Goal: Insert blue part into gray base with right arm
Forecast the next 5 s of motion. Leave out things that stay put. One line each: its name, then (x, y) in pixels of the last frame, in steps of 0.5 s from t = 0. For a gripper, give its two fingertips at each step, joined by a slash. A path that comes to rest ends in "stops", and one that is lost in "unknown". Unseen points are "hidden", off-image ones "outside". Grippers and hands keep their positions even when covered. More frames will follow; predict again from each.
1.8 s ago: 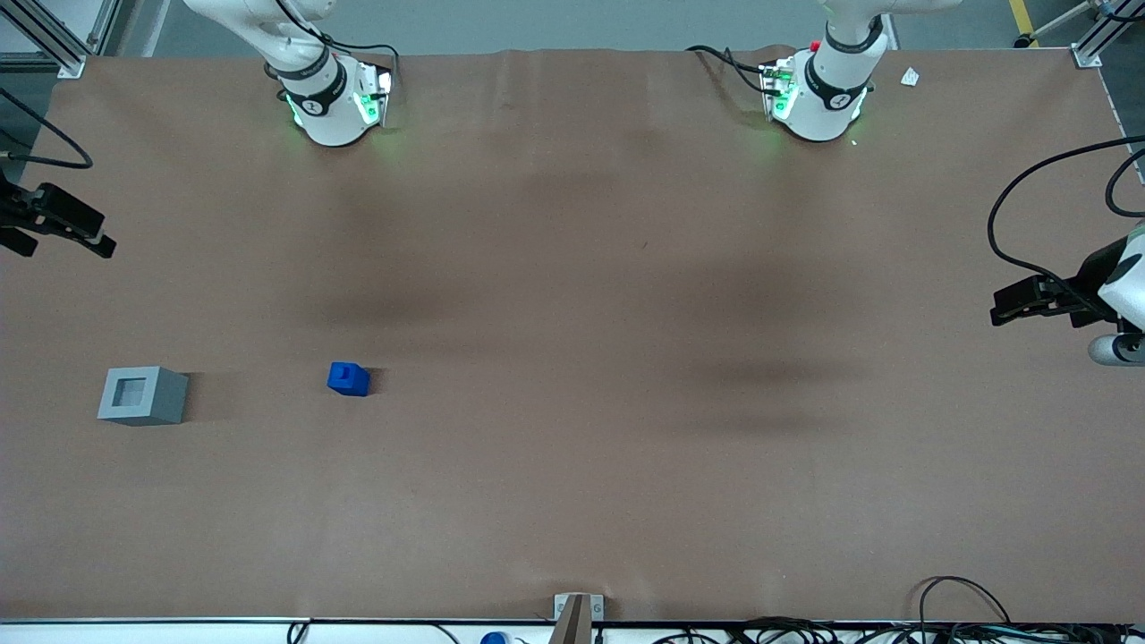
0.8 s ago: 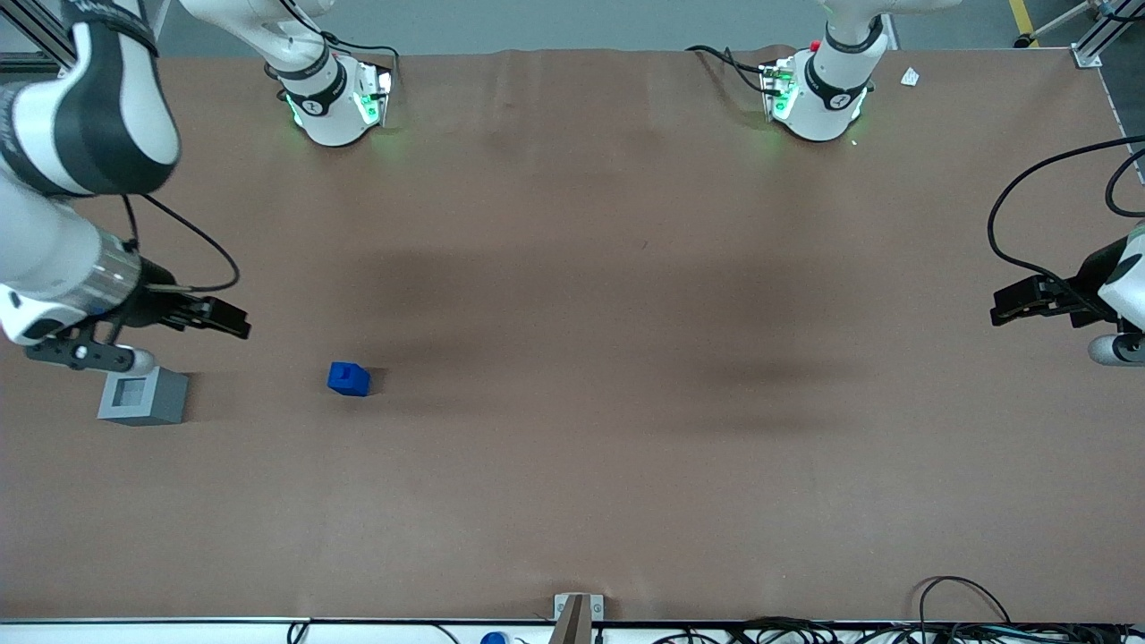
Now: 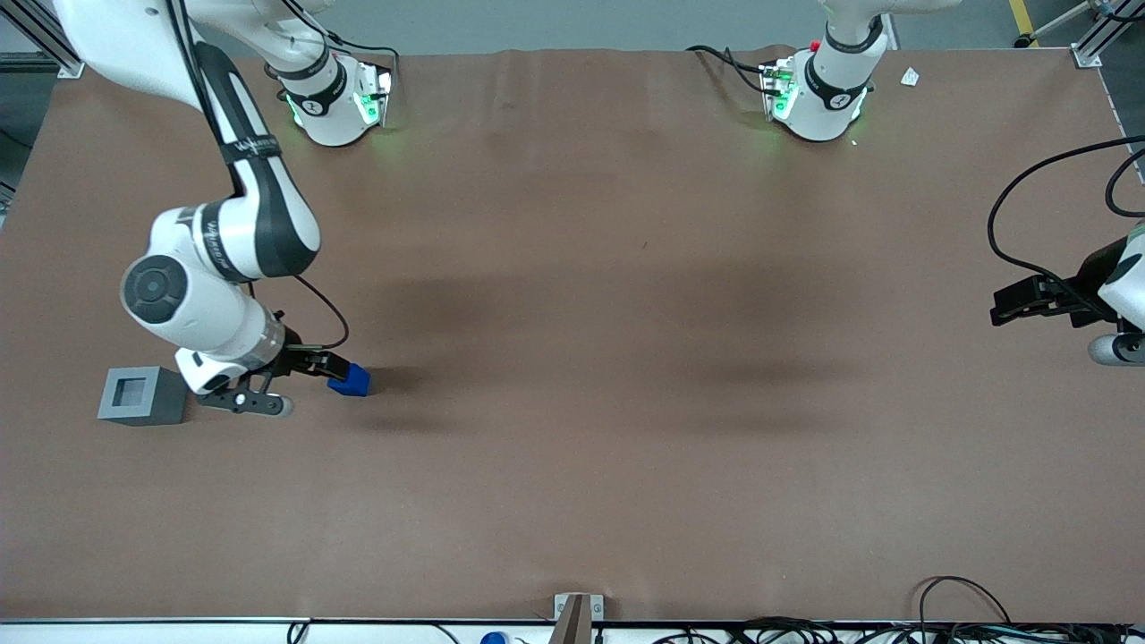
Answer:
small blue block: (349, 379) (349, 379) (349, 380) (349, 381) (339, 381) (296, 389) (222, 391) (160, 390) (124, 385) (108, 382) (105, 379)
gripper: (295, 371)/(344, 377) (313, 380)/(361, 384) (316, 382)/(361, 386) (330, 383)/(355, 386) (327, 383)/(352, 387) (271, 390)/(297, 394) (178, 395)/(207, 397) (132, 397)/(160, 398) (91, 391)/(120, 390) (75, 386)/(105, 385) (77, 386)/(105, 385)

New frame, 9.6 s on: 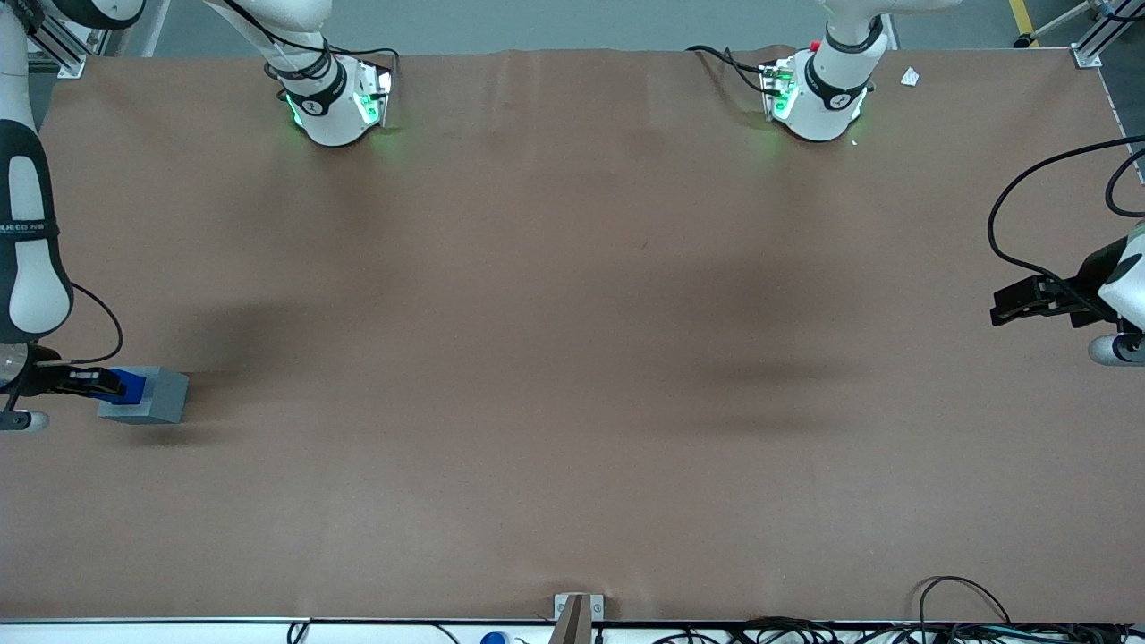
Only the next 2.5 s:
gripper: (97, 393)/(126, 393) (65, 402)/(118, 399) (64, 372)/(127, 368) (95, 320)/(160, 317) (69, 257)/(137, 255) (61, 238)/(131, 236)

